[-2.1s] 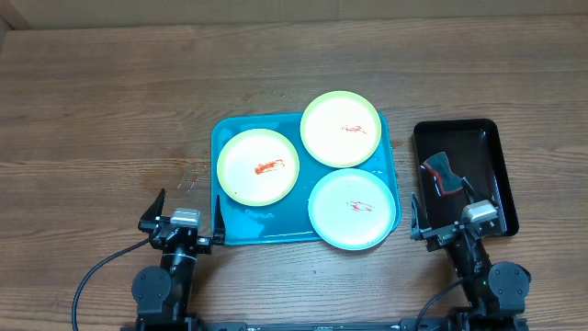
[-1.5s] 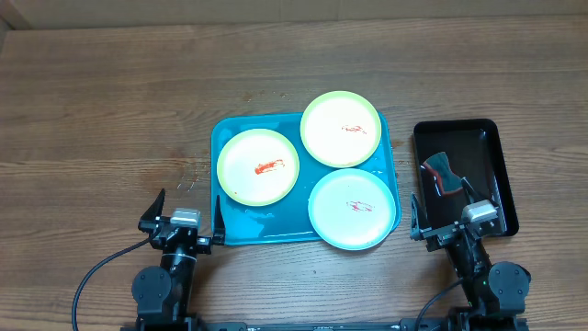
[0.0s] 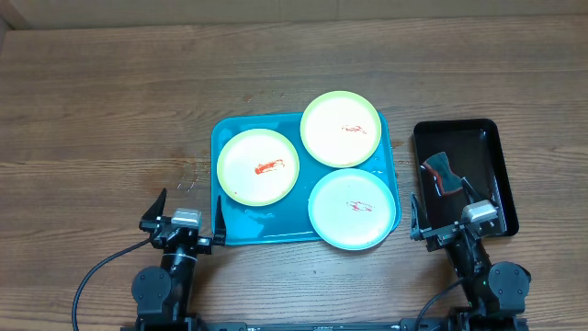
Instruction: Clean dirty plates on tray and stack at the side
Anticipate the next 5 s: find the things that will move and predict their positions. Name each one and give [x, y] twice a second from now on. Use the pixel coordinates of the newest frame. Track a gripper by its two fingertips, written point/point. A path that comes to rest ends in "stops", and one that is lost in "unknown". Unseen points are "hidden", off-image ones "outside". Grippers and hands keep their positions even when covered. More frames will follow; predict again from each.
robot's left gripper: [168, 191]/[218, 197] [166, 186]/[218, 196] [161, 148]/[214, 160] [190, 142]/[233, 143] [197, 158]/[229, 153] [210, 164]/[231, 161] [221, 168]/[230, 167] [226, 168]/[226, 168] stops
robot's right gripper: [413, 194]/[461, 180] [422, 189]/[474, 177] [436, 151]/[490, 145] [417, 129]/[464, 132] [409, 134]/[452, 138] [410, 135]/[452, 139] [410, 135]/[452, 140] [434, 130]/[470, 141] [445, 156]/[464, 158] [442, 175]/[449, 175] [451, 164]/[451, 164]

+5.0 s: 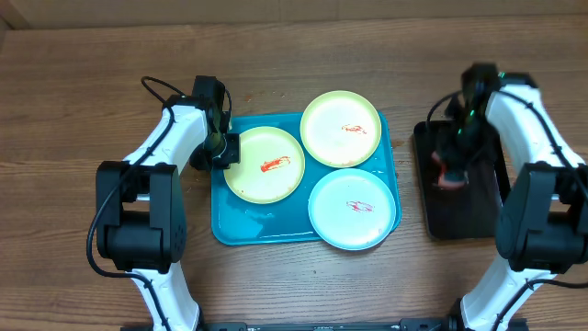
green and red sponge: [450, 169] [458, 143] [378, 130] [298, 116] [287, 157] [279, 170] [275, 171] [281, 169] [273, 174] [281, 171] [276, 168]
robot's right gripper: [451, 164]/[451, 164] [459, 135]/[460, 135] [434, 133]/[434, 133] [304, 116]/[304, 116] [291, 155]/[291, 155] [268, 163]/[268, 163] [280, 182]/[280, 182] [272, 147]/[272, 147] [274, 186]/[274, 186] [271, 146]/[271, 146] [269, 179]/[270, 179]

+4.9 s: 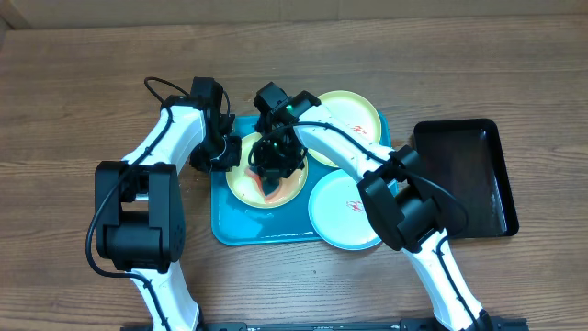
yellow-green plate: [266, 169] [262, 167] [247, 152] [249, 131] [256, 116] [260, 129] [210, 143] [168, 161] [146, 174] stops
green and red sponge: [267, 183] [321, 114] [406, 77] [422, 77] stops
robot's left gripper: [229, 169]/[230, 169] [229, 165]/[229, 165] [206, 147]/[206, 147] [222, 131]/[222, 131] [234, 118]/[234, 118] [237, 134]/[237, 135] [163, 153]/[163, 153] [105, 193]/[105, 192] [109, 209]/[120, 196] [148, 161]/[167, 151] [268, 126]/[290, 127]
robot's right gripper: [263, 177]/[263, 177] [325, 104]/[325, 104] [412, 78]/[412, 78] [425, 79]/[425, 79] stops

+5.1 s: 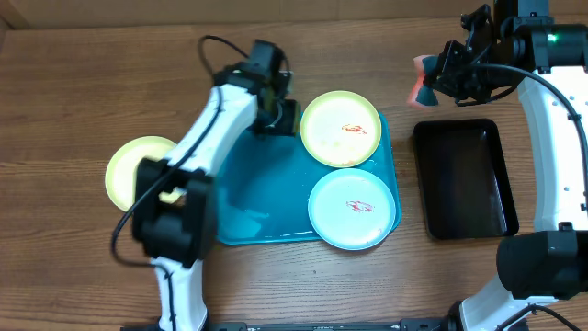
yellow-green plate: [341, 129] [340, 129] [333, 133] [304, 151] [275, 159] [274, 163] [274, 163] [274, 163] [274, 163] [275, 160] [276, 157]
light blue plate: [352, 209] [352, 209] [352, 211] [354, 222] stops
green and red sponge: [424, 81] [424, 82] [422, 81] [396, 83] [324, 110] [311, 147] [306, 156] [301, 165] [297, 175] [298, 163] [299, 151]
robot's left gripper: [278, 129]/[300, 130] [294, 131]/[309, 131] [303, 132]/[303, 132] [256, 154]/[256, 154] [236, 168]/[236, 168] [236, 169]/[236, 169] [236, 169]/[237, 169] stops
robot's right gripper: [427, 83]/[427, 83] [427, 83]/[427, 84] [427, 84]/[427, 84] [392, 80]/[392, 80] [315, 116]/[315, 116] [309, 143]/[309, 143] [301, 152]/[301, 152] [274, 163]/[274, 163] [305, 171]/[305, 171] [278, 143]/[278, 143] [287, 177]/[287, 177]

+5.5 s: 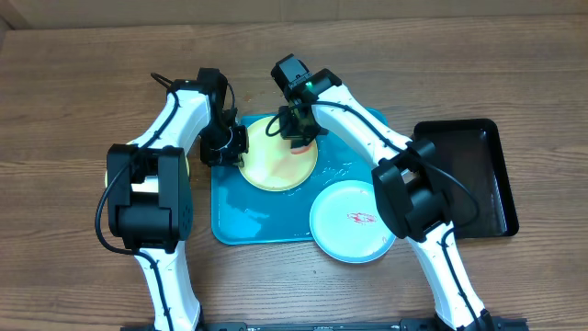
yellow-green plate: [277, 154] [276, 154] [269, 149] [258, 140] [260, 136] [271, 139] [222, 147] [161, 162] [146, 175] stops
green and red sponge: [300, 139] [300, 148] [332, 120] [393, 72] [410, 74] stops
robot's left gripper: [242, 165]/[242, 165] [242, 165]/[242, 165] [226, 146]/[226, 146] [223, 142]/[224, 142] [245, 125]/[245, 125] [250, 128]/[251, 128] [204, 143]/[204, 143] [120, 181]/[120, 181] [110, 207]/[122, 194] [182, 171]/[200, 162] [283, 181]/[308, 185]
robot's right gripper: [298, 132]/[298, 132] [285, 165]/[285, 165] [328, 105]/[328, 105] [405, 73]/[405, 73] [413, 75]/[413, 75] stops

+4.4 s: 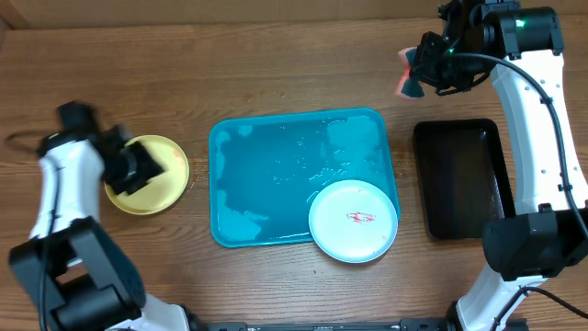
light blue plate: [354, 222] [354, 222] [354, 222] [347, 220] [313, 193] [291, 175] [297, 175] [305, 172] [302, 169] [303, 167] [310, 174]
green and red sponge: [410, 74] [410, 74] [410, 74] [410, 74] [392, 84] [363, 102] [340, 120] [328, 136] [327, 159] [306, 160] [323, 180]
robot's left gripper: [155, 179]/[169, 169] [271, 174]/[296, 176] [304, 208]/[324, 215] [306, 207]/[307, 208] [270, 175]/[271, 175] [249, 186]/[271, 187] [257, 192]/[264, 191] [266, 175]/[267, 175] [263, 174]/[264, 174] [266, 176]/[266, 176] [270, 177]/[271, 176]
robot's right gripper: [414, 75]/[414, 75] [414, 75]/[414, 75] [414, 75]/[414, 75] [414, 75]/[414, 75] [395, 84]/[395, 84] [363, 105]/[363, 105] [345, 118]/[345, 118] [328, 139]/[328, 139] [330, 158]/[330, 158] [301, 157]/[301, 157] [324, 178]/[324, 178]

